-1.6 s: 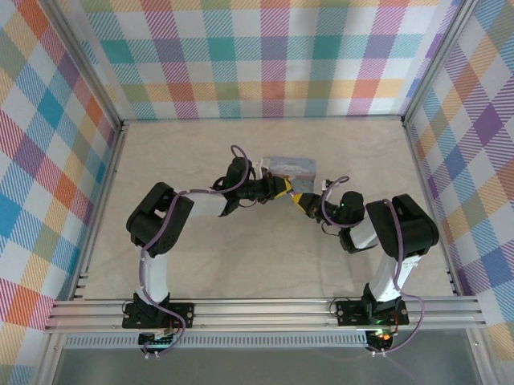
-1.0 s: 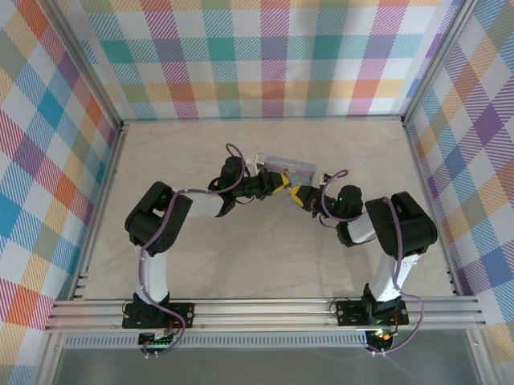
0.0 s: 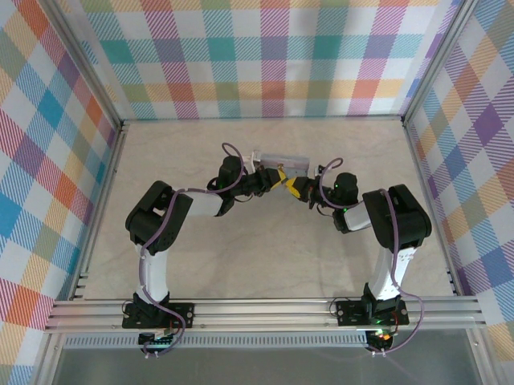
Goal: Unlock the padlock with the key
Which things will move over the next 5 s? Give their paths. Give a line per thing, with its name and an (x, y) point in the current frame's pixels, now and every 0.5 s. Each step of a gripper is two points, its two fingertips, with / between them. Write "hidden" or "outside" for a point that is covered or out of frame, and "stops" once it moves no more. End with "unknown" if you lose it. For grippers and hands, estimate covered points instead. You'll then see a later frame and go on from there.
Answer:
light blue tin box: (284, 174) (286, 177) (288, 180) (290, 183) (290, 182) (289, 182) (289, 183) stops
small teal padlock: (282, 175) (282, 182) (282, 190) (283, 197) hidden hidden hidden hidden hidden hidden hidden
small silver key: (286, 183) (286, 190) (286, 197) (287, 205) hidden hidden hidden hidden hidden hidden hidden
robot's left gripper: (285, 180)/(286, 179) (285, 194)/(286, 193) (284, 199)/(285, 198) (284, 200)/(285, 199) (283, 201)/(284, 201) (284, 202)/(285, 201) (284, 201)/(285, 200) (274, 211)/(281, 206) (251, 196)/(260, 191) (250, 175)/(260, 171) (255, 183)/(261, 180)
robot's right gripper: (287, 182)/(287, 183) (291, 198)/(292, 203) (300, 204)/(305, 208) (289, 210)/(298, 209) (283, 208)/(294, 204) (281, 210)/(291, 205) (285, 208)/(286, 208) (284, 215)/(285, 215) (282, 217)/(283, 217) stops

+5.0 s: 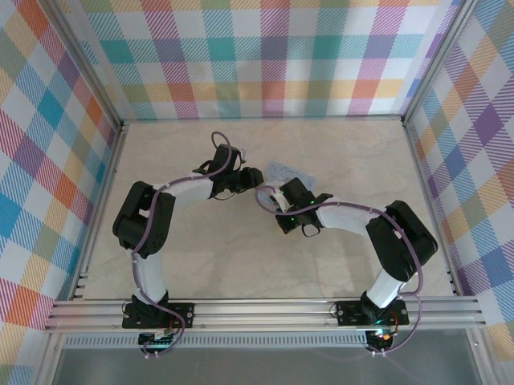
light blue tin box: (287, 187) (288, 188) (289, 190) (289, 190) (289, 190) (290, 191) (293, 192) (295, 193) (296, 195) stops
small teal padlock: hidden hidden hidden hidden hidden hidden hidden hidden hidden (267, 208) (258, 217)
robot's left gripper: (255, 183)/(261, 180) (259, 183)/(264, 180) (261, 181)/(265, 179) (261, 180)/(265, 178) (263, 178)/(266, 177) (263, 181)/(267, 179) (266, 183)/(269, 181) (268, 184)/(271, 182) (269, 186)/(273, 184) (264, 189)/(270, 186) (238, 187)/(246, 182)

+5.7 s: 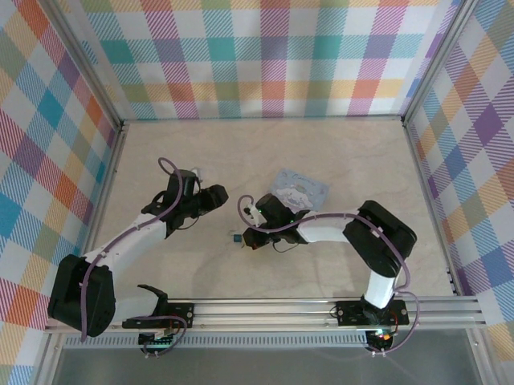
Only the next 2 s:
robot's left gripper: (211, 201)/(224, 194) (207, 204)/(225, 194) (190, 182)/(217, 175) (159, 187)/(187, 182) (162, 191)/(189, 188)
robot's right gripper: (244, 240)/(244, 240) (248, 234)/(259, 230) (303, 179)/(331, 178) (353, 197)/(382, 203) (344, 187)/(372, 190)

